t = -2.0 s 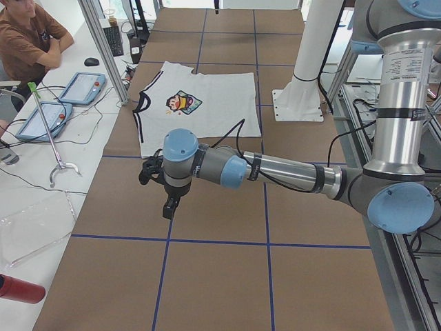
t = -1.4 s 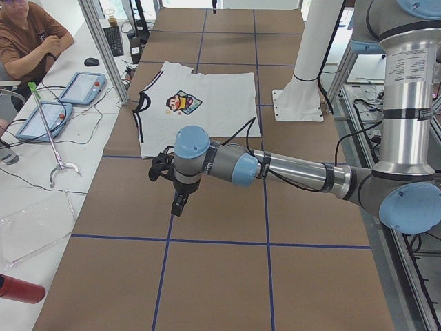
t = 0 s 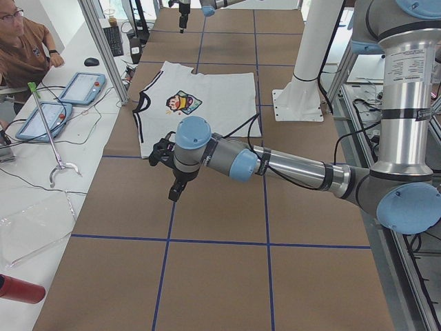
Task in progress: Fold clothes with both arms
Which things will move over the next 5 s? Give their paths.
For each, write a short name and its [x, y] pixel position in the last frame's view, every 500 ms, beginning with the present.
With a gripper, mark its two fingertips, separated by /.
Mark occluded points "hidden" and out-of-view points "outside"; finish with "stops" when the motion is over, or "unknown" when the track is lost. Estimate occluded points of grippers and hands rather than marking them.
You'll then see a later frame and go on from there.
robot's left gripper: [176, 197]/[188, 176] [176, 195]/[189, 174] [178, 197]/[190, 176] [178, 197]/[190, 176] [178, 197]/[190, 176] [178, 197]/[190, 176] [178, 196]/[190, 175] [178, 196]/[190, 175] [178, 196]/[190, 175] [178, 196]/[190, 175] [178, 186]/[188, 166]
robot's right gripper: [182, 35]/[185, 30] [172, 48]/[175, 43] [167, 60]/[171, 54] [164, 64]/[168, 59] [164, 64]/[167, 61] [165, 64]/[165, 64] [163, 70]/[163, 70] [161, 78]/[161, 78] [158, 78]/[158, 78] [157, 78]/[157, 78] [154, 75]/[158, 71]

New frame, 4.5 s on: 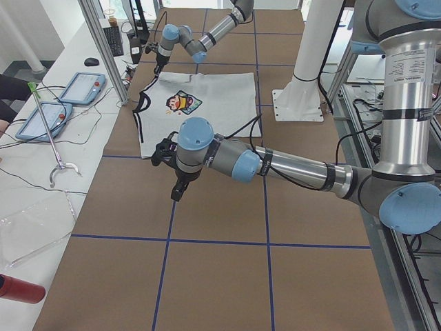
robot's left gripper: [178, 196]/[190, 175] [178, 186]/[188, 166] [174, 172]/[182, 152] [165, 162]/[169, 144] [156, 161]/[157, 145] [144, 157]/[146, 143] [143, 158]/[146, 147] [147, 158]/[148, 150] [147, 155]/[148, 153] [146, 143]/[146, 143] [151, 119]/[151, 119]
robot's right gripper: [157, 78]/[157, 78] [154, 75]/[158, 71] [168, 57]/[173, 53] [182, 45]/[185, 41] [183, 36]/[185, 32] [186, 31]/[188, 27] [188, 31]/[190, 28] stops

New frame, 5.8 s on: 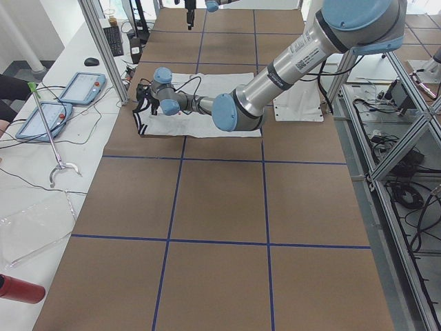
robot's left gripper: [154, 113]/[154, 113] [159, 111]/[160, 103] [173, 111]/[174, 102] [194, 108]/[194, 98] [204, 107]/[205, 94] [207, 106]/[207, 93] [207, 105]/[208, 92] [208, 103]/[209, 90] [208, 103]/[209, 91] [209, 105]/[210, 92] [215, 104]/[215, 91]
robot's right gripper: [191, 30]/[193, 27] [189, 30]/[192, 27] [194, 35]/[198, 32] [214, 45]/[221, 42] [227, 60]/[234, 57] [237, 68]/[245, 65] [248, 74]/[255, 70] [250, 75]/[257, 71] [250, 76]/[256, 73] stops

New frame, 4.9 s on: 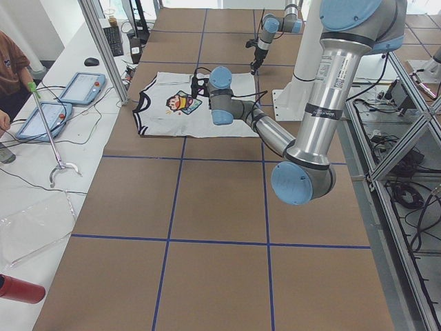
robot's left gripper: [212, 105]/[212, 92] [237, 111]/[234, 98] [254, 125]/[248, 111] [262, 133]/[254, 120] [259, 140]/[252, 128] [258, 140]/[253, 131] [258, 138]/[254, 133] [260, 139]/[256, 134] [260, 138]/[258, 135] [262, 138]/[260, 135] [262, 132]/[262, 132]

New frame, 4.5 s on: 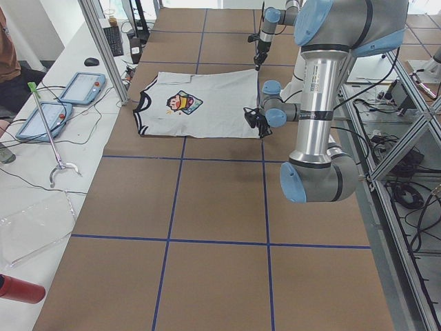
white printed T-shirt: [201, 105] [205, 104] [209, 102] [208, 102] [202, 103] [195, 103] [193, 104] [191, 104] stops
robot's left gripper: [262, 138]/[260, 135] [262, 132]/[262, 132] [275, 115]/[274, 114] [268, 100]/[268, 100] [226, 106]/[226, 106] [191, 113]/[191, 113] [173, 120]/[173, 120] [168, 127]/[168, 127] [166, 130]/[166, 127] [165, 128]/[166, 124] [171, 123]/[171, 117]
robot's right gripper: [257, 71]/[257, 71] [258, 70]/[258, 70] [268, 66]/[268, 66] [258, 58]/[258, 58] [228, 55]/[228, 55] [201, 58]/[201, 58] [184, 61]/[184, 61] [179, 66]/[179, 66] [176, 68]/[177, 67] [173, 65]/[179, 64] [194, 65]/[201, 63]

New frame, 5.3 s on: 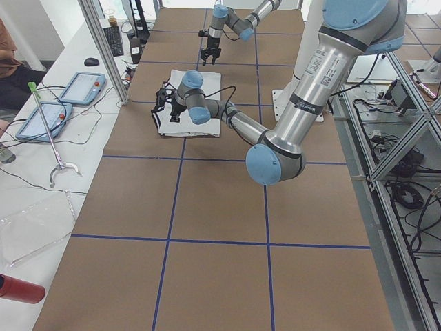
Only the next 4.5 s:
white printed T-shirt: [189, 104] [189, 104] [189, 104] [189, 104] [189, 104] [193, 102] [214, 94] [228, 90] [235, 89] [243, 88]
robot's left gripper: [172, 121]/[172, 115] [172, 121]/[172, 115] [172, 121]/[172, 115] [171, 121]/[172, 115] [172, 122]/[172, 116] [175, 118]/[175, 112] [188, 111]/[188, 105] [214, 107]/[214, 97] [233, 115]/[229, 100] [245, 119]/[240, 107]
robot's right gripper: [207, 68]/[216, 67] [215, 73]/[223, 72] [215, 74]/[223, 73] [215, 75]/[222, 74] [219, 74]/[219, 74] [229, 65]/[229, 65] [252, 56]/[252, 56] [283, 55]/[283, 55] [269, 58]/[275, 54] [227, 53]/[238, 51]

